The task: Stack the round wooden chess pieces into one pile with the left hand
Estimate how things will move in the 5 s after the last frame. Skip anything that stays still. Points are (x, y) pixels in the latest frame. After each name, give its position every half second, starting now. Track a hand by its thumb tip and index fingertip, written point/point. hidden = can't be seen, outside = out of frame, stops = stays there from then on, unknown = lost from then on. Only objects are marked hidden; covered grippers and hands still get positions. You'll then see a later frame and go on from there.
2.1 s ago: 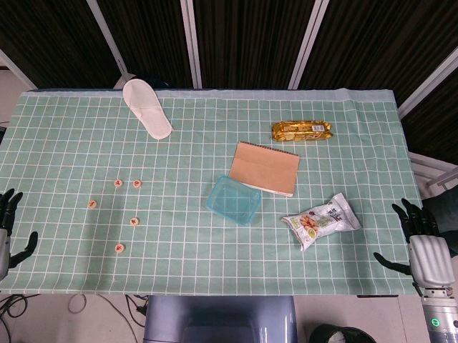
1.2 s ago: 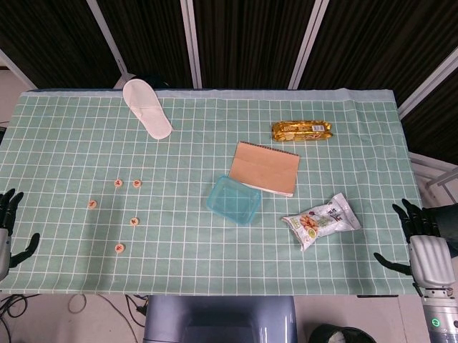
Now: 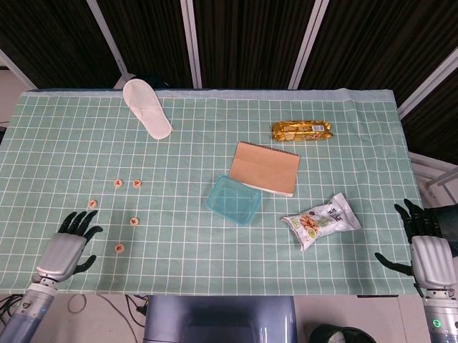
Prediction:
round wooden chess piece: (119, 248) (119, 248) (119, 248) (119, 248) (119, 248) (118, 246) (121, 231) (134, 220) stops
left robot hand: (94, 256)/(102, 229) (108, 259)/(116, 238) (114, 256)/(121, 240) (117, 256)/(122, 242) (118, 255)/(123, 243) (117, 251)/(121, 241) (121, 237)/(125, 226) (133, 225)/(137, 215) stops

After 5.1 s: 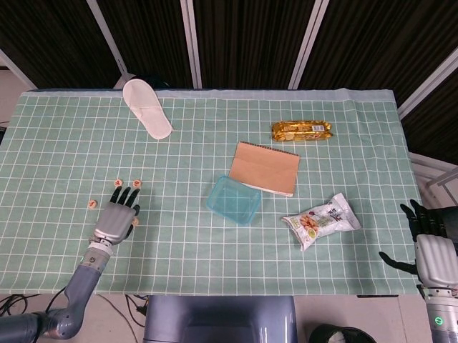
left robot hand: (132, 225)/(136, 215) (128, 225)/(132, 212) (127, 226)/(132, 214) (126, 226)/(130, 214) (125, 227)/(129, 215) (126, 227)/(131, 215) (128, 227)/(132, 215) (120, 224)/(124, 211) (107, 216)/(111, 201) (95, 211)/(98, 194) (91, 210)/(93, 195)

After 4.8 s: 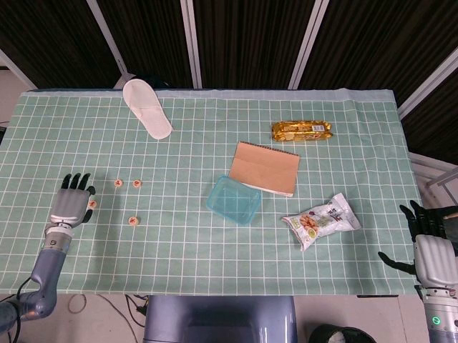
round wooden chess piece: (92, 204) (92, 204) (92, 204) (92, 204) (92, 205) (92, 204) (107, 215) (118, 219) (128, 219) (131, 219) (132, 219)
left robot hand: (91, 210)/(93, 194) (90, 211)/(92, 197) (89, 210)/(91, 199) (91, 210)/(93, 199) (91, 210)/(94, 200) (92, 209)/(94, 199) (106, 220)/(110, 210) (117, 225)/(121, 214) (125, 225)/(130, 214) (128, 225)/(134, 214) (130, 225)/(136, 213)

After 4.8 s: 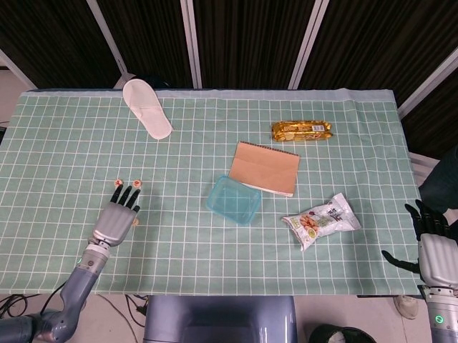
left robot hand: (130, 225)/(135, 214) (130, 225)/(137, 213) (131, 226)/(138, 213) (129, 215)/(136, 200) (128, 205)/(135, 187) (132, 193)/(136, 176) (136, 191)/(140, 176) (136, 190)/(140, 178) stops

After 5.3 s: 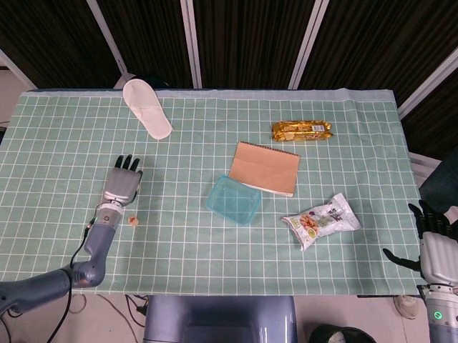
round wooden chess piece: (135, 186) (132, 191) (128, 210) (131, 216) stops
left robot hand: (136, 191)/(139, 181) (131, 197)/(135, 186) (126, 215)/(131, 205) (130, 221)/(135, 210) (131, 223)/(136, 212) (130, 224)/(136, 212) (130, 225)/(136, 212) (128, 224)/(136, 209) (121, 213)/(127, 196) (107, 191)/(111, 173) (108, 185)/(112, 168)

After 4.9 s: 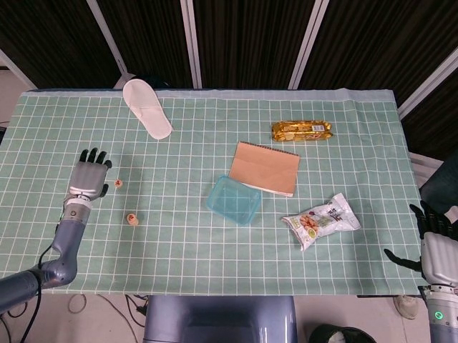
round wooden chess piece: (118, 183) (118, 183) (118, 183) (118, 183) (117, 185) (117, 187) (117, 187) (124, 190) (132, 201) (131, 213) (130, 216)
left robot hand: (107, 184)/(110, 167) (113, 187)/(116, 172) (117, 189)/(120, 177) (117, 189)/(120, 179) (118, 191)/(120, 181) (117, 192)/(119, 182) (117, 192)/(119, 182) (123, 195)/(127, 185) (130, 206)/(135, 196) (129, 219)/(135, 208) (128, 222)/(134, 211)

